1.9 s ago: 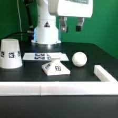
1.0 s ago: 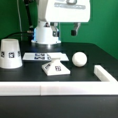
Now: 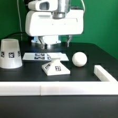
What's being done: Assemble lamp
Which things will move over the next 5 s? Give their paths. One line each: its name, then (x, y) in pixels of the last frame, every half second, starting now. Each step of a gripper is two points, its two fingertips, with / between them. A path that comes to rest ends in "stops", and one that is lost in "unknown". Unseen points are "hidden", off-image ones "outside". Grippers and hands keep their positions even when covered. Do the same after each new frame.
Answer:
white lamp base: (56, 66) (56, 66) (56, 66) (56, 66) (56, 66) (57, 66) (68, 71) (78, 75) (86, 78) (92, 78) (92, 78)
gripper: (46, 48)/(64, 47) (45, 51)/(63, 49) (45, 55)/(63, 53) (47, 59)/(65, 56) (50, 58)/(63, 57) (50, 59)/(64, 57) (61, 63)/(76, 61) (72, 68)/(88, 66) (79, 70)/(96, 69) (86, 69)/(102, 69) (83, 69)/(104, 69)

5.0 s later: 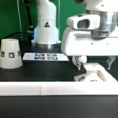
white lamp base: (92, 78) (90, 78) (89, 78) stops
white lamp bulb: (79, 59) (79, 59) (79, 59) (79, 59) (79, 59) (79, 59) (79, 59) (79, 59) (79, 59) (78, 59) (78, 57)
gripper: (83, 69)/(104, 69) (79, 55)/(100, 55) (73, 50)/(92, 50) (72, 50)/(91, 51) (70, 51)/(89, 52) (68, 52)/(87, 52) (68, 52)/(87, 52) (69, 55)/(87, 56) (70, 58)/(88, 59) (70, 60)/(87, 61) (70, 61)/(84, 62)

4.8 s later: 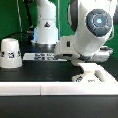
white lamp bulb: (78, 59) (77, 53) (75, 46) (75, 51) (71, 45) (66, 45) (65, 39) (75, 34) (81, 35) (86, 39) (91, 43)
gripper: (71, 61)/(85, 61) (70, 60)/(84, 60) (67, 49)/(83, 47) (66, 56)/(81, 53) (64, 48)/(79, 44) (59, 45)/(73, 43) (55, 36)/(69, 37) (70, 28)/(87, 29) (70, 30)/(87, 31) (78, 36)/(94, 36) (84, 39)/(99, 39)

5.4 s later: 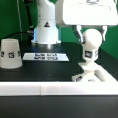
white lamp base: (89, 78) (88, 78) (87, 78) (85, 78) (83, 78) (82, 78) (82, 78) (82, 78) (82, 78) (82, 78) (84, 78)
white lamp bulb: (91, 47) (91, 49) (91, 49) (88, 50) (85, 50) (84, 50) (83, 50) (83, 50) (85, 50) (85, 50) (86, 50)
gripper: (84, 43)/(99, 42) (84, 45)/(100, 45) (84, 44)/(100, 45) (78, 44)/(94, 46) (77, 44)/(95, 47) (75, 37)/(94, 40) (77, 32)/(96, 35) (78, 39)/(97, 38) (75, 44)/(94, 42) (75, 46)/(93, 44) (77, 46)/(92, 44)

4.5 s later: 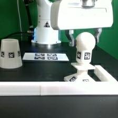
white lamp base: (82, 78) (84, 78) (86, 78) (89, 78) (92, 78) stops
white lamp bulb: (85, 50) (86, 50) (87, 51) (88, 51) (91, 51) (93, 51) (94, 52) (95, 52) stops
gripper: (75, 46)/(93, 44) (77, 46)/(92, 44) (76, 46)/(96, 44) (78, 46)/(98, 44) (82, 46)/(100, 45) (88, 45)/(99, 46) (92, 45)/(99, 47) (88, 46)/(103, 47) (84, 47)/(105, 46) (83, 48)/(107, 46) (83, 49)/(106, 45)

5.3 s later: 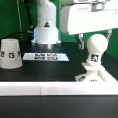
white lamp bulb: (96, 52) (96, 52) (95, 52) (95, 52) (94, 52) (94, 52) (93, 52) (93, 52) (93, 53) (94, 53) (94, 54)
gripper: (85, 48)/(103, 45) (91, 49)/(101, 45) (94, 49)/(99, 45) (94, 48)/(99, 46) (90, 48)/(101, 46) (86, 47)/(104, 46) (83, 47)/(104, 46) (83, 47)/(102, 48) (86, 46)/(101, 49) (90, 46)/(99, 49) (88, 46)/(104, 49)

